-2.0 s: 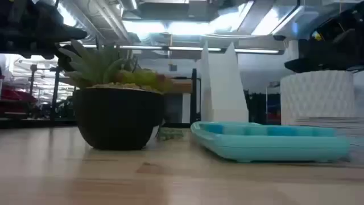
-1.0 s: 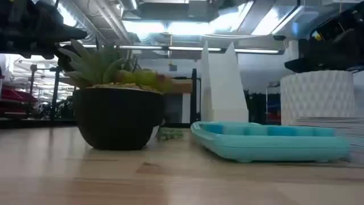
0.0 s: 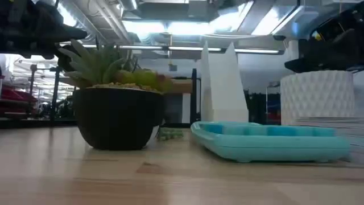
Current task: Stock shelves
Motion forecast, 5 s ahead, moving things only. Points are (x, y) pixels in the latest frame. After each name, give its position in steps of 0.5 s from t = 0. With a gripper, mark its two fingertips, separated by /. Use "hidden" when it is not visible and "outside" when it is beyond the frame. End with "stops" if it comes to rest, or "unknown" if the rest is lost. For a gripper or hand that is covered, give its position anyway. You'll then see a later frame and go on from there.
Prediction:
white textured pot: (317, 101) (317, 101) (317, 101) (317, 101) (317, 101) (321, 101) (267, 77) (181, 29) (179, 46) (177, 56) (175, 58)
right gripper: (284, 65)/(288, 63) outside outside outside (329, 49)/(304, 60) (328, 83)/(314, 79) (270, 59)/(269, 53) (182, 10)/(184, 7) (179, 35)/(181, 31) (175, 49)/(179, 46) (170, 50)/(175, 46)

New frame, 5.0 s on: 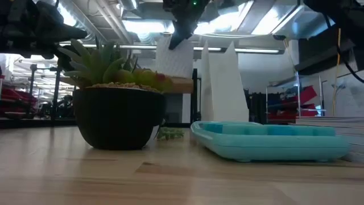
succulent plant in black pot: (118, 102) (118, 102) (118, 102) (118, 102) (118, 102) (118, 102) (118, 102) (118, 102) (132, 101) (123, 103) (129, 103)
left gripper: (87, 34)/(84, 36) (87, 34)/(84, 36) (87, 34)/(84, 36) (87, 34)/(84, 36) (90, 30)/(86, 32) (92, 32)/(88, 34) (64, 57)/(72, 48) (14, 125)/(28, 118) (88, 125)/(97, 120) (73, 136)/(88, 123) (86, 131)/(99, 124)
right gripper: (170, 50)/(175, 46) (167, 47)/(178, 43) (173, 44)/(183, 40) (183, 7)/(192, 3) (207, 25)/(209, 19) (208, 78)/(211, 47) (210, 100)/(190, 104) (168, 117)/(166, 111) (166, 133)/(161, 122) (159, 128)/(156, 120) (162, 129)/(158, 120)

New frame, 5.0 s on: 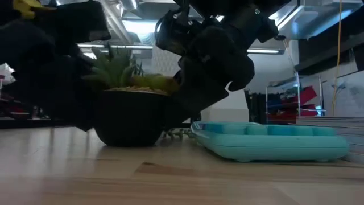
succulent plant in black pot: (129, 103) (120, 70) (110, 44) (101, 23) (100, 23) (105, 31) (107, 48) (104, 62) (102, 65) stops
left gripper: (86, 131)/(99, 124) (88, 102)/(99, 96) (84, 75)/(96, 71) (78, 49)/(92, 48) (86, 46)/(96, 42) (93, 51)/(101, 47) (92, 64)/(100, 59) (85, 77)/(89, 71) (96, 45)/(95, 41) (107, 38)/(110, 36) (112, 48)/(118, 45)
right gripper: (162, 129)/(158, 120) (145, 98)/(141, 90) (131, 71)/(128, 64) (120, 46)/(117, 39) (118, 45)/(114, 38) (119, 47)/(116, 42) (117, 57)/(115, 51) (112, 58)/(115, 53) (116, 63)/(118, 58) (107, 58)/(110, 52) (108, 58)/(106, 49)

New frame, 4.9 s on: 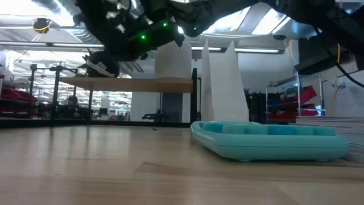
succulent plant in black pot: (102, 65) (104, 64) (105, 63) (106, 63) (103, 60) (100, 59) (95, 60) (92, 60) (96, 61) (96, 63) (87, 84)
left gripper: (111, 47)/(118, 44) (113, 52)/(119, 48) (114, 52)/(120, 48) (110, 54)/(118, 50) (106, 56)/(114, 51) (109, 50)/(115, 46) (108, 42)/(111, 40) (92, 44)/(94, 40) (108, 50)/(113, 46) (106, 32)/(109, 30) (82, 43)/(85, 39)
right gripper: (108, 58)/(106, 49) (109, 61)/(106, 51) (110, 63)/(108, 52) (111, 63)/(109, 53) (111, 68)/(109, 57) (112, 70)/(108, 57) (114, 67)/(110, 47) (113, 61)/(111, 36) (113, 63)/(111, 37) (113, 67)/(111, 40) (111, 81)/(111, 61)

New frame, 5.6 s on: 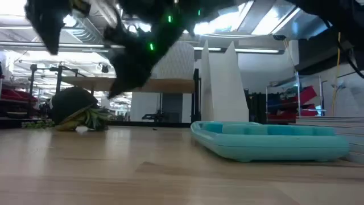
succulent plant in black pot: (77, 110) (77, 110) (78, 110) (91, 108) (151, 106) (176, 105) (176, 105) (171, 104) (160, 99) (128, 79) (108, 51)
teal compartment tray: (270, 142) (270, 142) (270, 142) (272, 142) (284, 145) (289, 146) stops
left gripper: (53, 55)/(57, 51) (55, 80)/(60, 76) (56, 105)/(63, 101) (60, 108)/(67, 105) (66, 120)/(74, 115) (80, 112)/(86, 106) (99, 99)/(103, 94) (115, 108)/(123, 102) (121, 126)/(132, 118) (99, 112)/(109, 105) (82, 79)/(95, 74)
right gripper: (108, 98)/(111, 85) (100, 111)/(101, 98) (92, 124)/(91, 111) (91, 118)/(89, 106) (95, 79)/(100, 70) outside (250, 53)/(235, 56) (219, 111)/(209, 108) (183, 125)/(178, 118) (143, 110)/(140, 103) (121, 79)/(120, 71)

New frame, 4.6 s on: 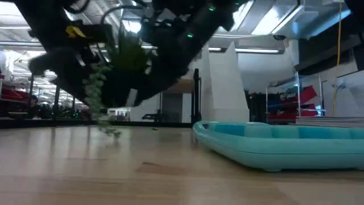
succulent plant in black pot: (120, 74) (105, 46) (109, 44) (113, 46) (114, 51) (115, 56) (115, 58) stops
left gripper: (93, 108)/(103, 101) (80, 72)/(93, 67) (93, 71)/(105, 70) (99, 72)/(109, 70) (102, 76)/(110, 72) (99, 77)/(108, 74) (98, 77)/(106, 73) (92, 76)/(102, 65) (83, 68)/(94, 58) (73, 53)/(85, 55) (89, 38)/(96, 32)
right gripper: (134, 106)/(131, 99) (118, 72)/(117, 64) (128, 63)/(121, 61) (132, 64)/(121, 64) (129, 69)/(118, 68) (126, 69)/(116, 69) (125, 69)/(115, 69) (126, 70)/(115, 69) (125, 70)/(116, 67) (123, 69)/(116, 62) (189, 70)/(173, 69)

